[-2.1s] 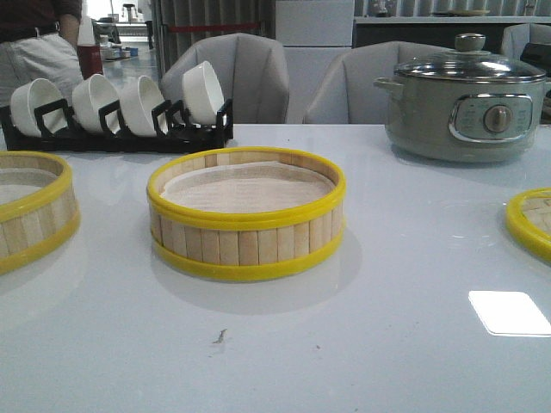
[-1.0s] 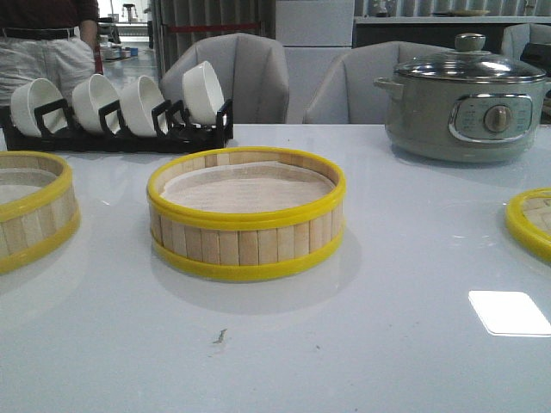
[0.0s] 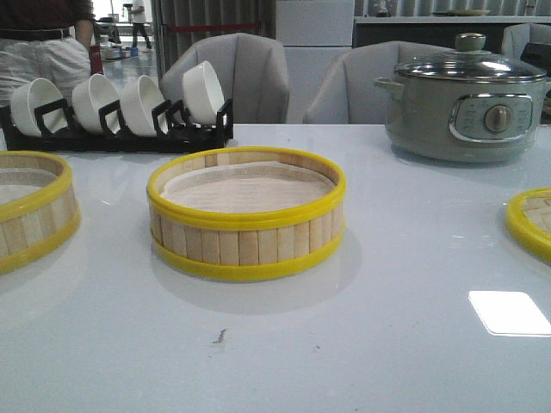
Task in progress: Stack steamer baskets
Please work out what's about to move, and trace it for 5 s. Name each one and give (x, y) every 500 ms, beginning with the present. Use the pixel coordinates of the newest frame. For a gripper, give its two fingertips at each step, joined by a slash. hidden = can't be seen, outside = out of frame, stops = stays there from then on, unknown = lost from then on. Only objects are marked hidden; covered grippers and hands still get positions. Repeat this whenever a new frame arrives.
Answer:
left gripper: outside outside outside outside outside outside outside outside (0, 89)/(48, 91) (24, 136)/(80, 139) (37, 184)/(99, 190)

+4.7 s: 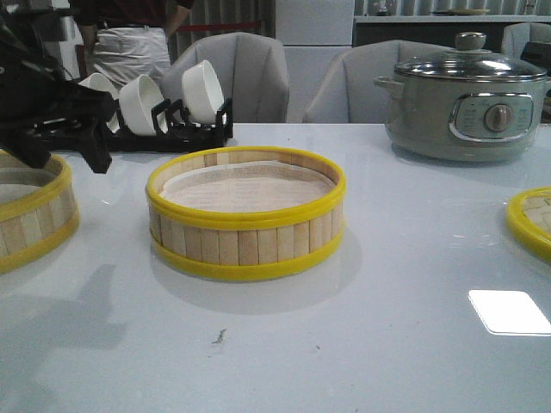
bamboo steamer basket with yellow rims: (33, 210) (33, 210) (33, 210) (34, 209) (61, 148) (208, 127) (221, 144) (233, 162) (238, 162) (245, 162) (246, 163)
left gripper: (40, 167)/(102, 172) (34, 197)/(96, 203) (42, 201)/(86, 210) (54, 202)/(76, 212) (114, 126)/(138, 136) (281, 102)/(305, 111) (295, 129)/(319, 138) (308, 156)/(332, 165) (315, 160)/(338, 169) (324, 163)/(347, 173) (325, 142)/(359, 152)

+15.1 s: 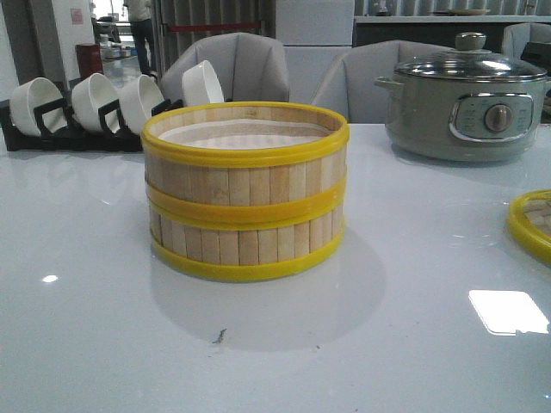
woven steamer lid with yellow rim: (533, 225) (533, 225) (532, 220) (529, 207) (526, 194) (424, 100) (327, 64) (267, 112) (254, 116) (243, 123) (243, 124)
right gripper: outside outside outside outside outside outside outside (257, 74)/(282, 71) (244, 82)/(268, 80) (232, 87)/(256, 85) (222, 82)/(257, 78)

